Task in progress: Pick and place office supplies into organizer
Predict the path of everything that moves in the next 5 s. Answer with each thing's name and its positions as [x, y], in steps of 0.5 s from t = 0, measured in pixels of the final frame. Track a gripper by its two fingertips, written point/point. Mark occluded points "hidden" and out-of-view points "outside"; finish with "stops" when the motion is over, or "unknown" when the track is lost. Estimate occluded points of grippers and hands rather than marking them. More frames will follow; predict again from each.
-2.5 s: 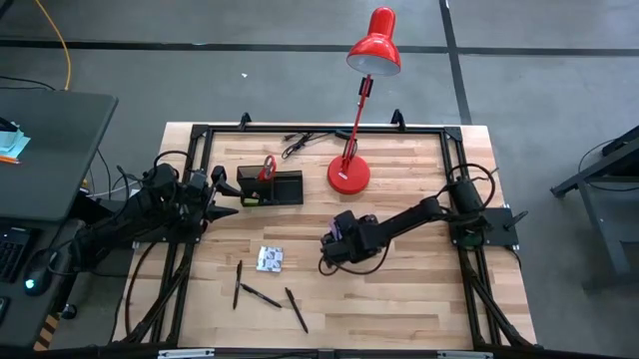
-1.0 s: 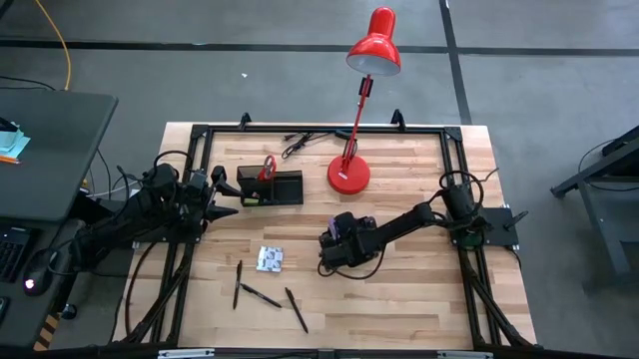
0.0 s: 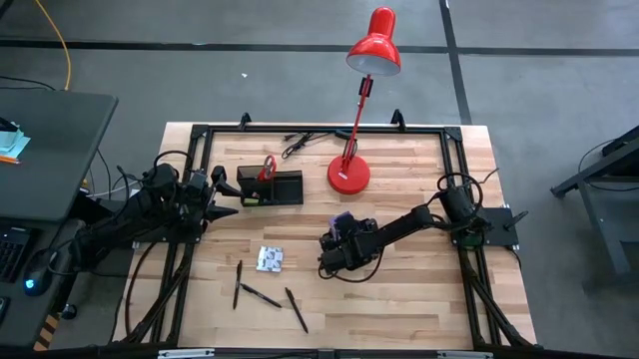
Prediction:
purple sticky note pad: [342, 224] [342, 224] [338, 224] [334, 223] [332, 221] [329, 220] [327, 219] [326, 219] [325, 218] [320, 216] [314, 213]
robot's right gripper: [332, 231]/[355, 223] [331, 230]/[354, 223] [328, 227]/[349, 222] [321, 227]/[343, 222] [321, 224]/[342, 220] [319, 221]/[339, 218] [317, 221]/[333, 218] [316, 223]/[333, 217] [319, 224]/[334, 217] [319, 224]/[320, 223] [309, 221]/[309, 221]

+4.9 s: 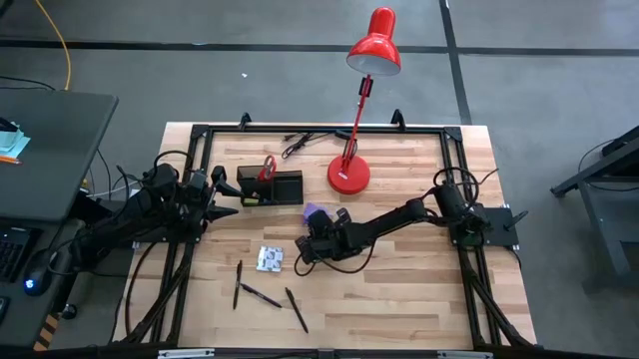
purple sticky note pad: [316, 214] [304, 205] [295, 190] [289, 185] [287, 187] stops
robot's right gripper: [312, 221]/[312, 221] [304, 209]/[304, 209] [300, 190]/[300, 190] [288, 186]/[288, 186] [288, 197]/[288, 197] [282, 200]/[285, 185] [276, 232]/[280, 210] [271, 279]/[272, 254] stops

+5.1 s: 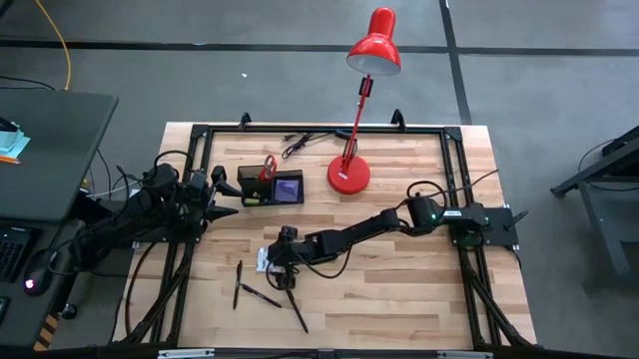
blue and white patterned packet: [270, 259] [270, 257] [270, 255] [270, 249] [270, 239] [270, 234] [270, 234] [269, 233] [274, 231] [284, 229] [289, 218]
robot's right gripper: [272, 274]/[274, 250] [271, 265]/[274, 244] [271, 265]/[275, 245] [270, 261]/[272, 250] [271, 254]/[272, 250] [268, 252]/[269, 244] [268, 255]/[271, 236] [269, 250]/[271, 239] [276, 241]/[276, 241] [281, 235]/[281, 235] [288, 210]/[288, 210]

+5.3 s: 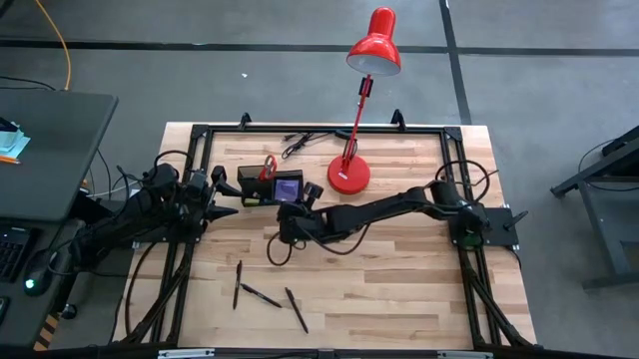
blue and white patterned packet: [292, 211] hidden hidden [291, 178] hidden [287, 190] stops
robot's right gripper: [287, 201]/[287, 201] [289, 179]/[289, 179] [285, 169]/[285, 169] [278, 184]/[278, 184] [274, 194]/[274, 194] [273, 206]/[276, 195] [273, 262]/[276, 248] [266, 287]/[267, 271] [300, 269]/[299, 252] [364, 230]/[366, 215] [391, 212]/[392, 197]

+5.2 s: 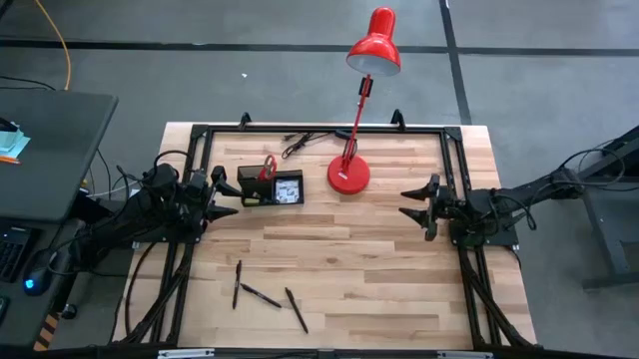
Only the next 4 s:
robot's left gripper: [244, 196]/[239, 210] [244, 196]/[239, 210] [244, 185]/[242, 200] [251, 193]/[250, 205] [248, 201]/[252, 213] [255, 232]/[260, 246] [254, 246]/[262, 254] [241, 251]/[252, 255] [236, 265]/[249, 266]

